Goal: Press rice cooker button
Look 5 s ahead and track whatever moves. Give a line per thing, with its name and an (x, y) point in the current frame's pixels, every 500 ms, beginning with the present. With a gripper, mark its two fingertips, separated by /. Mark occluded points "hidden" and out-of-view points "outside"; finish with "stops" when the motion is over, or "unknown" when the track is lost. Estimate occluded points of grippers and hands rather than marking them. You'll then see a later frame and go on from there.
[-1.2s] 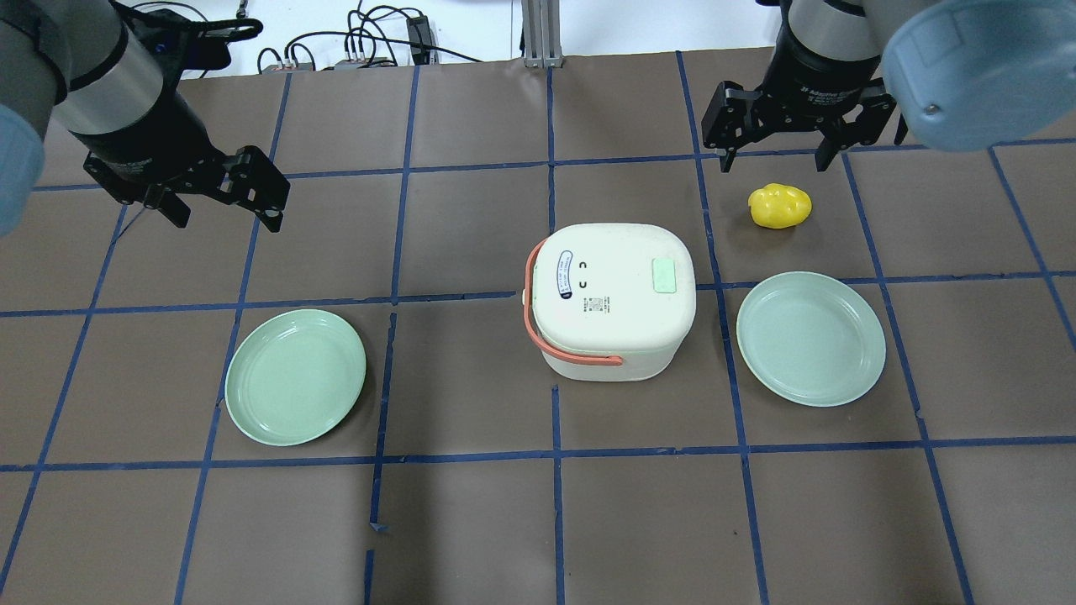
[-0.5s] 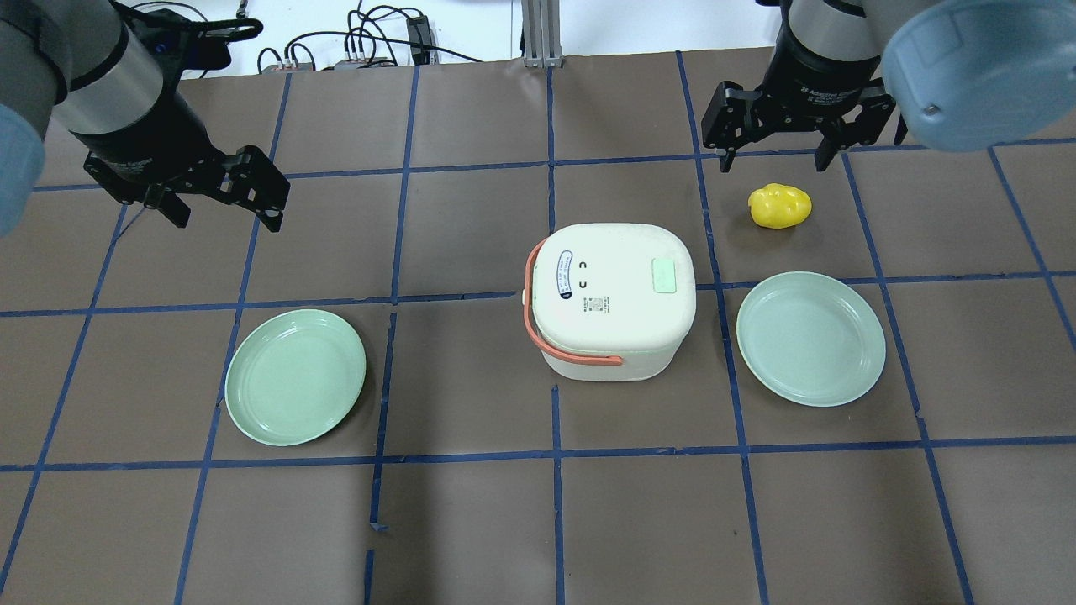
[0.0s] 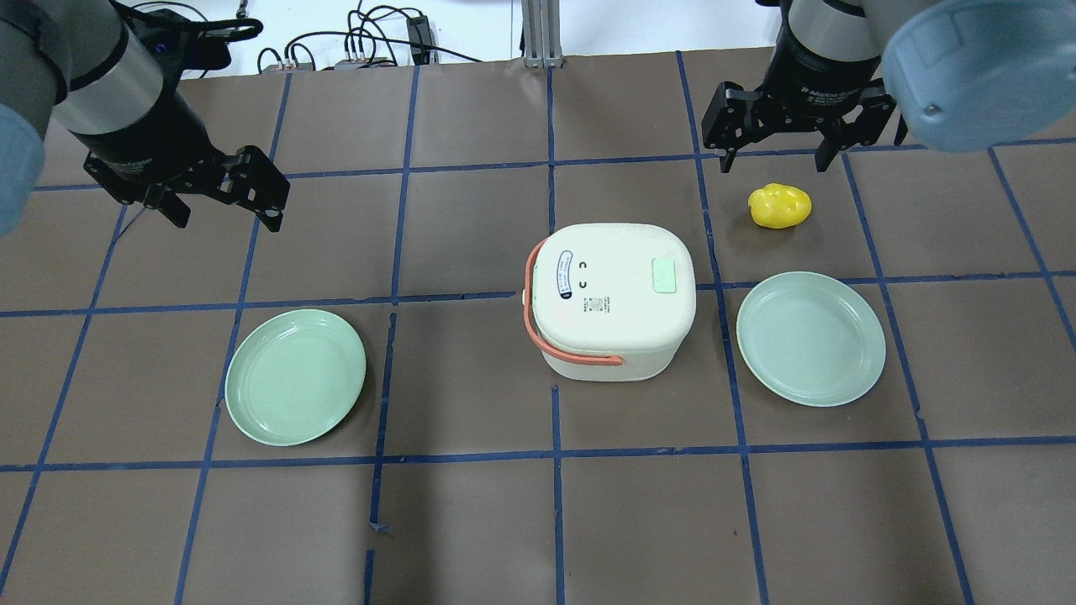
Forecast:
robot's right gripper: (727, 165)/(815, 165) (727, 165)/(815, 165) (727, 165)/(815, 166) (712, 179)/(799, 181) (672, 225)/(728, 231) (671, 248)/(679, 249) (666, 253)/(670, 254) (662, 259)/(666, 259) (662, 268)/(666, 268) (661, 267)/(667, 268) (637, 195)/(689, 204)

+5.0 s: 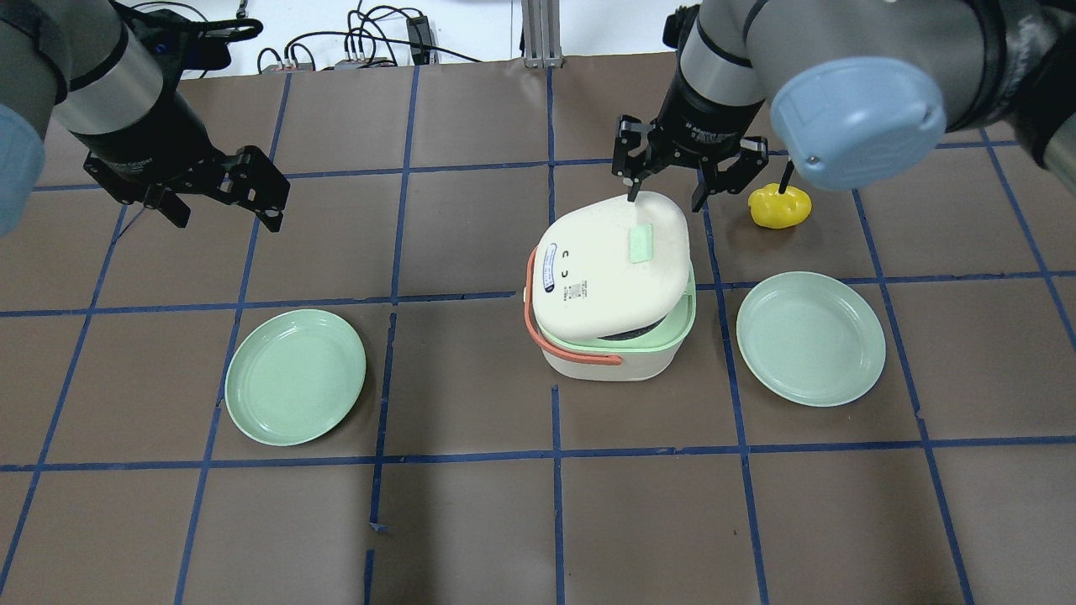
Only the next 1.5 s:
robot's right gripper: (637, 200)/(687, 208) (658, 116)/(747, 124) (690, 116)/(779, 120) (706, 127)/(794, 127)

